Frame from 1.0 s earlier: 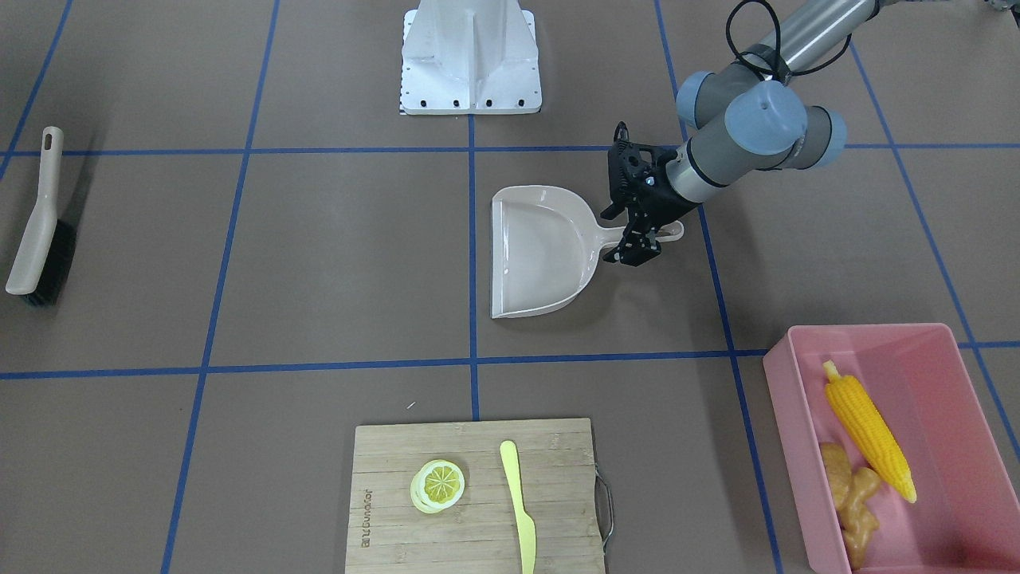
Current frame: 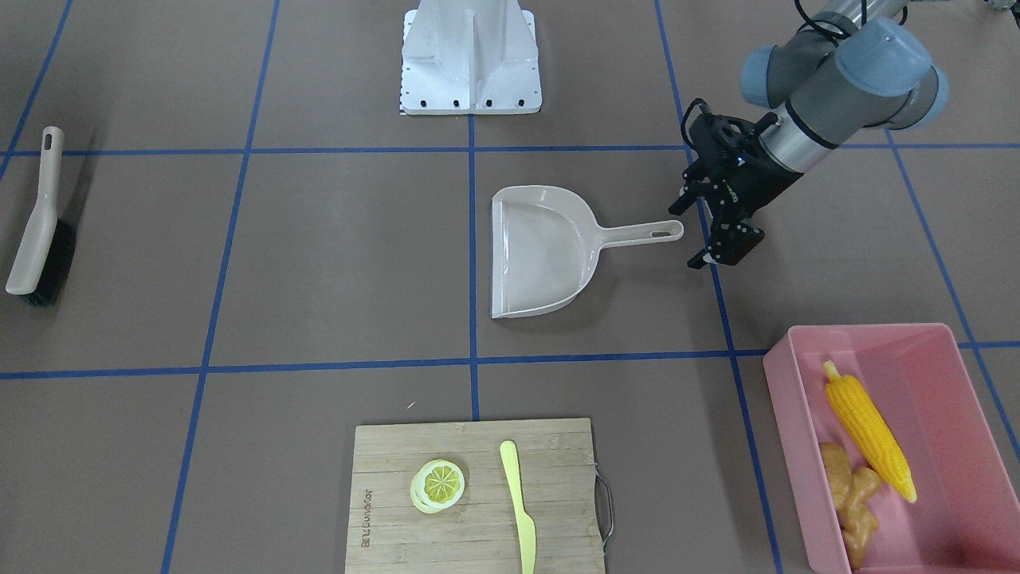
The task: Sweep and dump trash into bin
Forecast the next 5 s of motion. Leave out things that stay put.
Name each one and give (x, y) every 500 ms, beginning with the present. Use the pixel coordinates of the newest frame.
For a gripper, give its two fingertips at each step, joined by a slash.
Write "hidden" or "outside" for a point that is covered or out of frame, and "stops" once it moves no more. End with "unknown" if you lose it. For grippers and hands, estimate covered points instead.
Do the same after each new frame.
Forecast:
robot's left gripper: (693, 265)/(674, 217) (883, 310)/(829, 262) outside/(1003, 219) outside outside outside stops

